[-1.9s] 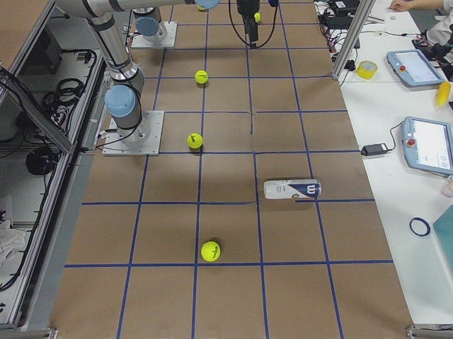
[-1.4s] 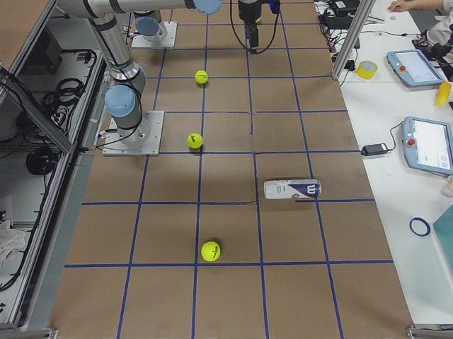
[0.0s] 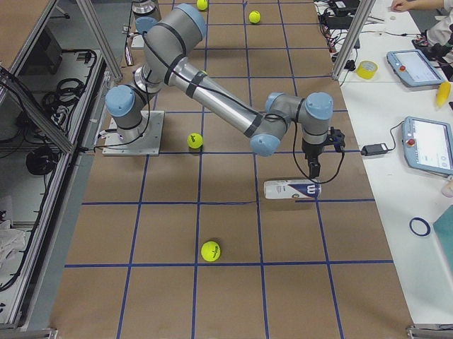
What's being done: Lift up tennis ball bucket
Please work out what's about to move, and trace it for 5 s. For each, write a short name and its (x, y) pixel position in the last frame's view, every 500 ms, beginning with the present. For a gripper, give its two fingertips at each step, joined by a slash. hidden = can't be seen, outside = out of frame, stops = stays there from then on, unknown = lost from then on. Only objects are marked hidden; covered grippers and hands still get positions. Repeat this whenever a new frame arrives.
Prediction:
white and blue tennis ball can: (292, 189) (292, 189) (292, 189) (292, 187) (291, 180) (291, 162) (281, 125) (273, 93) (269, 68) (265, 66) (262, 64)
robot's right gripper: (308, 159)/(311, 177) (311, 176)/(316, 195) (311, 177)/(316, 196) (311, 178)/(315, 197) (311, 178)/(315, 194) (312, 151)/(319, 166) (289, 94)/(300, 104) (268, 68)/(283, 71) (261, 57)/(275, 54) (250, 53)/(262, 50) (247, 51)/(259, 47)

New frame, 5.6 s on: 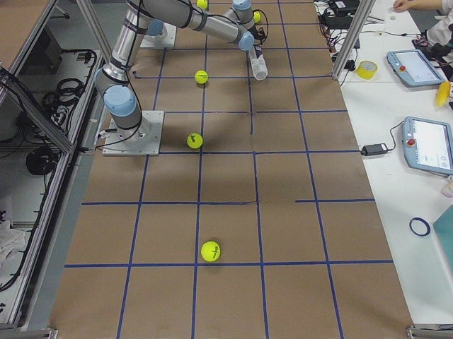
white and blue tennis ball can: (258, 62) (259, 62) (259, 62) (259, 62) (259, 62) (259, 62) (259, 62) (259, 62) (266, 48) (275, 33) (275, 34)
robot's left gripper: outside outside outside (256, 10)/(261, 11) (260, 28)/(264, 28) (257, 42)/(261, 42) (255, 48)/(260, 47) (257, 50)/(260, 49) (268, 39)/(269, 39) (279, 16)/(280, 16) (277, 21)/(277, 21)
robot's right gripper: (246, 49)/(261, 45) (251, 38)/(267, 34) (258, 32)/(276, 32) (246, 35)/(264, 42) (240, 35)/(255, 44) (234, 30)/(244, 43) (234, 28)/(238, 42) (238, 29)/(237, 44) (240, 35)/(238, 49) (241, 38)/(239, 52) (241, 40)/(238, 54)

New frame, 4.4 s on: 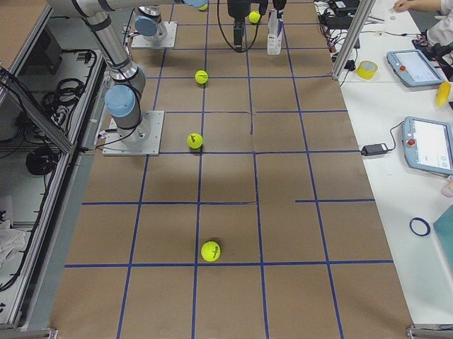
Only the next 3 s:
white and blue tennis ball can: (275, 32) (275, 33) (274, 38) (272, 41) stops
robot's left gripper: (279, 17)/(280, 17) (278, 19)/(277, 20) (276, 29)/(276, 30) (274, 33)/(274, 34) (276, 25)/(272, 32) (276, 5)/(273, 15) outside
robot's right gripper: (241, 37)/(239, 52) (241, 40)/(239, 54) (237, 39)/(235, 52) (236, 31)/(236, 45) (252, 27)/(253, 42) (263, 22)/(265, 37) (254, 29)/(256, 43)

